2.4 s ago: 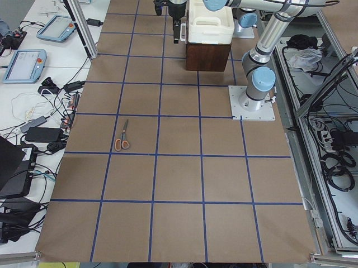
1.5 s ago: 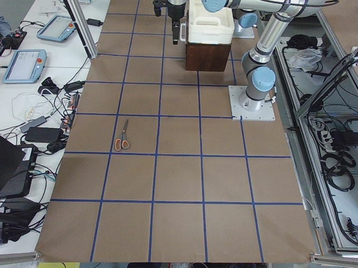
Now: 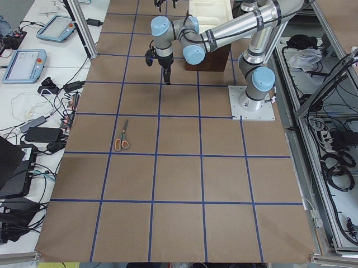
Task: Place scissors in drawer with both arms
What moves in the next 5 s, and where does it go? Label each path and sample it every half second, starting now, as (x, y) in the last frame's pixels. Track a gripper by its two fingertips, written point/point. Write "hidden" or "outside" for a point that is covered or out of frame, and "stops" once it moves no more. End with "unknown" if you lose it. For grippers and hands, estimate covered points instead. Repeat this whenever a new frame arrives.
wooden drawer with white handle: (199, 36) (199, 36) (199, 36) (199, 36) (199, 36) (199, 36) (199, 36) (199, 36) (198, 36) (194, 36) (191, 36)
robot's left gripper: (169, 85)/(169, 73) (153, 105)/(157, 94) (136, 120)/(148, 112) (122, 125)/(138, 124) (116, 129)/(131, 131) (119, 133)/(133, 135) (120, 137)/(134, 138) (122, 136)/(135, 136) (122, 135)/(135, 135) (124, 135)/(132, 135) (125, 132)/(130, 132)
robot's right gripper: (161, 12)/(174, 9) (165, 28)/(178, 24) (168, 33)/(180, 29) (171, 35)/(183, 31) (173, 36)/(185, 31) (173, 38)/(185, 32) (173, 39)/(185, 34) (173, 40)/(185, 35) (172, 41)/(184, 35) (167, 40)/(179, 34) (164, 40)/(175, 34)

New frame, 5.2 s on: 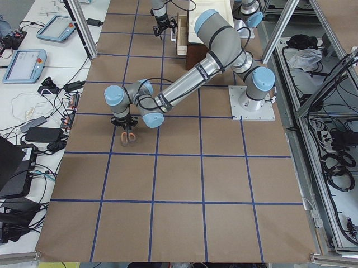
orange-handled scissors: (128, 132) (140, 102) (152, 76) (164, 59) (176, 41) (175, 37) (173, 37) (172, 38) stops
wooden drawer with white handle: (190, 36) (186, 36) (183, 36) (181, 36) (179, 36) (177, 36) (176, 36) (174, 36) stops
robot's left gripper: (126, 128)/(131, 127) (133, 104)/(138, 102) (149, 71)/(153, 68) (165, 50)/(169, 47) (174, 38)/(179, 36) (172, 37)/(177, 36) (169, 37)/(174, 36) (169, 37)/(174, 37) (168, 38)/(173, 38) stops
robot's right gripper: (163, 40)/(174, 34) (159, 41)/(171, 35) (157, 41)/(169, 35) (155, 41)/(166, 35) (153, 41)/(164, 36) (152, 42)/(163, 36) (150, 41)/(161, 35) (148, 41)/(159, 35) (147, 41)/(158, 35) (145, 40)/(157, 35) (145, 36)/(157, 31)

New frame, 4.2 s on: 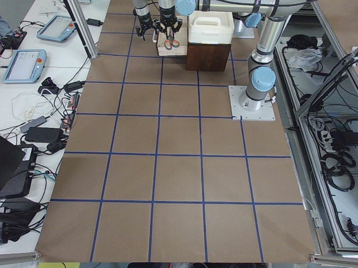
orange-handled scissors: (171, 39) (170, 39) (169, 39) (169, 37) (169, 31) (173, 32) (177, 33) (178, 35) (178, 39) stops
robot's left gripper: (168, 39)/(173, 38) (167, 39)/(172, 39) (166, 39)/(172, 39) (165, 36)/(170, 36) (166, 30)/(171, 30) (171, 30)/(176, 30) (175, 33)/(179, 32) (176, 33)/(181, 32) (172, 32)/(185, 29) (167, 25)/(181, 23) (160, 16)/(174, 13)
robot's right gripper: (146, 40)/(157, 35) (145, 40)/(157, 35) (145, 32)/(157, 26) (145, 12)/(154, 5) outside outside outside outside outside outside outside

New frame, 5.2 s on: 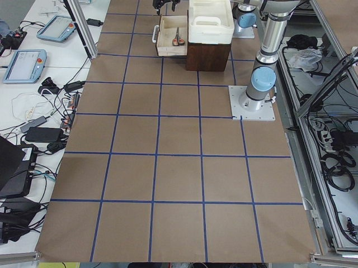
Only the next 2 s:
robot's left gripper: (159, 15)/(172, 11) (158, 24)/(164, 16) (167, 32)/(169, 21) (172, 36)/(172, 25) (172, 37)/(171, 25)

